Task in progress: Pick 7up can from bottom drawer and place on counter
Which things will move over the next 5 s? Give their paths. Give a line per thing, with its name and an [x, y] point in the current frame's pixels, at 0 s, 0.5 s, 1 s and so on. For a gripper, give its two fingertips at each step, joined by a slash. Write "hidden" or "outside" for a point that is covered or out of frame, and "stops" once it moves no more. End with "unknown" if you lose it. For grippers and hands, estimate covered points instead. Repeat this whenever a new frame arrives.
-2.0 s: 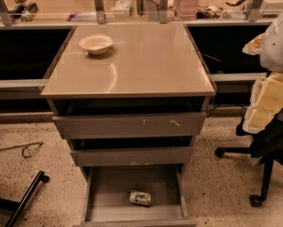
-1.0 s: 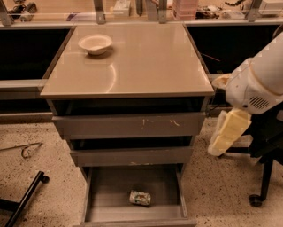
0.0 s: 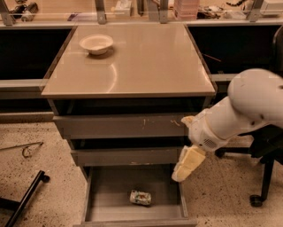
robot gripper: [176, 179]/[182, 120] [159, 193]/[169, 142] [150, 192]/[164, 145] [144, 192]/[161, 150] [138, 192]/[157, 154] [133, 193]/[154, 158] [130, 196]/[151, 163] [126, 205]/[147, 171] [126, 210]/[145, 177] [126, 210]/[145, 178] [127, 211]/[146, 181]

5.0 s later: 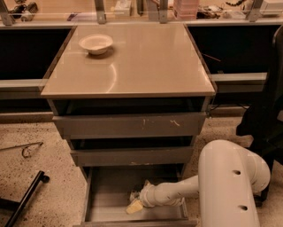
green and white 7up can: [140, 198] [140, 198] [140, 198] [139, 199] [135, 204] [136, 202] [137, 200] [139, 195] [139, 196] [135, 184] [130, 173]
robot gripper: [127, 211]/[146, 181] [127, 212]/[145, 183] [125, 214]/[141, 186] [124, 213]/[138, 189] [126, 208]/[133, 198] [127, 204]/[135, 193] [127, 200]/[137, 188] [130, 196]/[139, 184] [130, 197]/[139, 185] [125, 186]/[135, 174] [120, 175]/[130, 163]

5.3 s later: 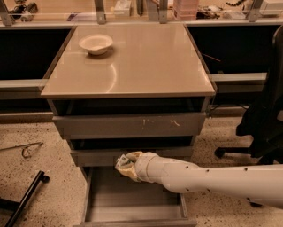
green and white 7up can: [127, 166] [125, 162] [121, 152] [114, 137] [109, 119] [107, 94] [108, 70] [112, 64] [108, 66] [101, 71] [99, 72]
robot gripper: [117, 168]/[127, 155] [115, 166]/[126, 152] [110, 158]/[122, 141] [101, 145]/[114, 125] [97, 128]/[110, 106] [95, 105]/[109, 80] [97, 81]/[110, 56] [102, 75]/[114, 52] [98, 76]/[109, 55] [91, 78]/[101, 60] [88, 79]/[98, 62]

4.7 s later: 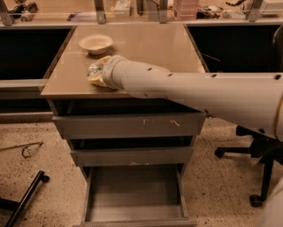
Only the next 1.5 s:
robot gripper: [89, 79]/[98, 62] [88, 79]/[98, 62] [90, 75]/[100, 57] [88, 84]/[107, 48]

